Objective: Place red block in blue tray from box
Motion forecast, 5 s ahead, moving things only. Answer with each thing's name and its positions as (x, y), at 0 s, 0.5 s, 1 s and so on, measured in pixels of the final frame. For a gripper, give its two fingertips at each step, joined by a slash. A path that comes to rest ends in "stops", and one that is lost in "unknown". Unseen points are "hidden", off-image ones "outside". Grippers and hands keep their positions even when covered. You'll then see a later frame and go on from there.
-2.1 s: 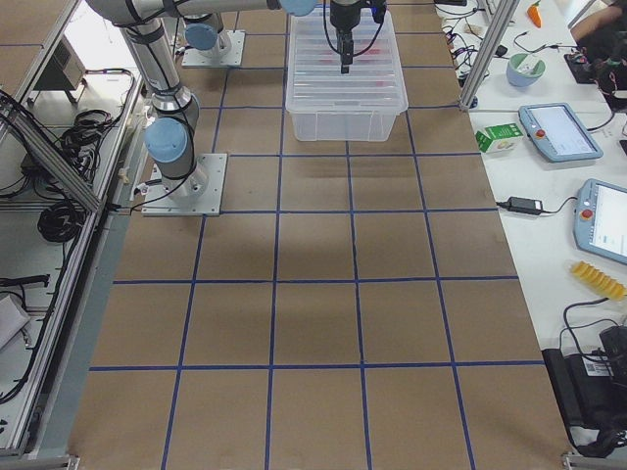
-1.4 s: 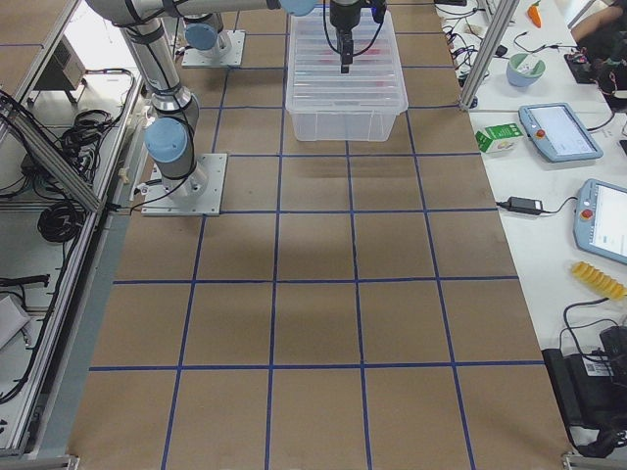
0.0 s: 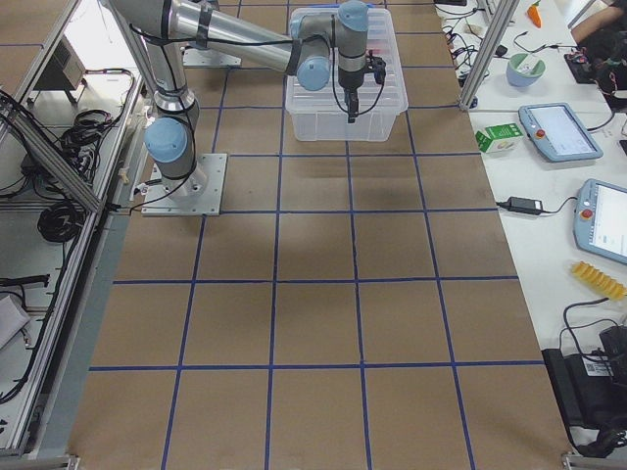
clear plastic box lid: (345, 58) (346, 67) (347, 75) (348, 84) (349, 91) stops
robot's left gripper: outside outside outside outside outside outside outside (333, 5)/(334, 17) (332, 24)/(335, 36) (326, 35)/(330, 47) (321, 43)/(325, 55)
robot's right gripper: (348, 103)/(352, 122) (350, 110)/(352, 129) (353, 129)/(353, 148) (356, 141)/(354, 161) (357, 151)/(354, 173) (357, 148)/(354, 170) (353, 90)/(352, 112) (339, 48)/(340, 68) stops

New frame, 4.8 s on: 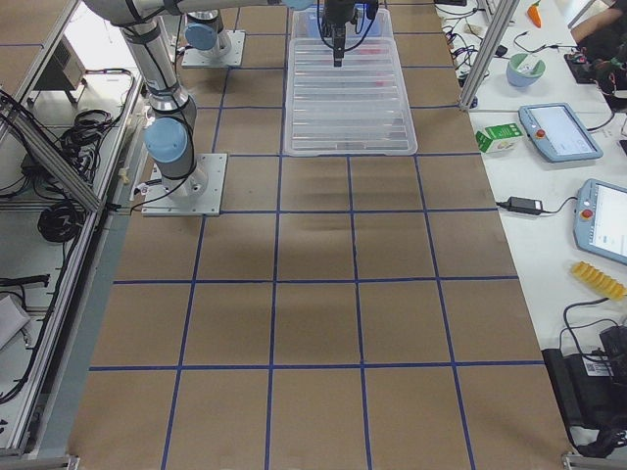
robot's left gripper: (322, 41)/(326, 53) (321, 45)/(325, 58) (319, 50)/(323, 62) (321, 55)/(323, 65) (326, 53)/(327, 58) (335, 29)/(336, 34) outside/(341, 1) outside (340, 5)/(341, 7) (339, 16)/(340, 20) outside/(345, 5)
robot's right gripper: (337, 46)/(338, 66) (337, 46)/(337, 66) (337, 47)/(337, 67) (337, 47)/(337, 67) (337, 48)/(337, 68) (336, 47)/(337, 67) (336, 47)/(337, 67) (336, 48)/(337, 68) (336, 47)/(336, 67) (338, 51)/(338, 70) (349, 89)/(350, 111)

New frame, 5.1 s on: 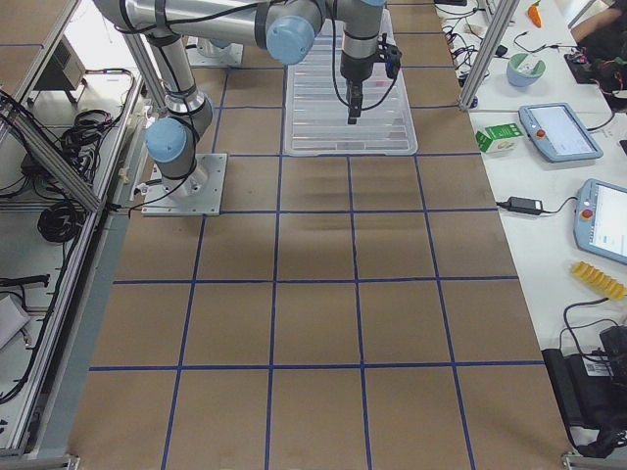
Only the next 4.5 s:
clear plastic box lid: (349, 94) (349, 94) (349, 94) (349, 94) (348, 83) (346, 69) (344, 60) stops
robot's right gripper: (352, 102)/(353, 124) (352, 147)/(356, 170) (343, 159)/(345, 181) (341, 158)/(344, 180) (340, 150)/(343, 172) (339, 131)/(344, 152) (337, 114)/(342, 134) (341, 105)/(347, 125) (335, 63)/(338, 83) (327, 53)/(329, 72)

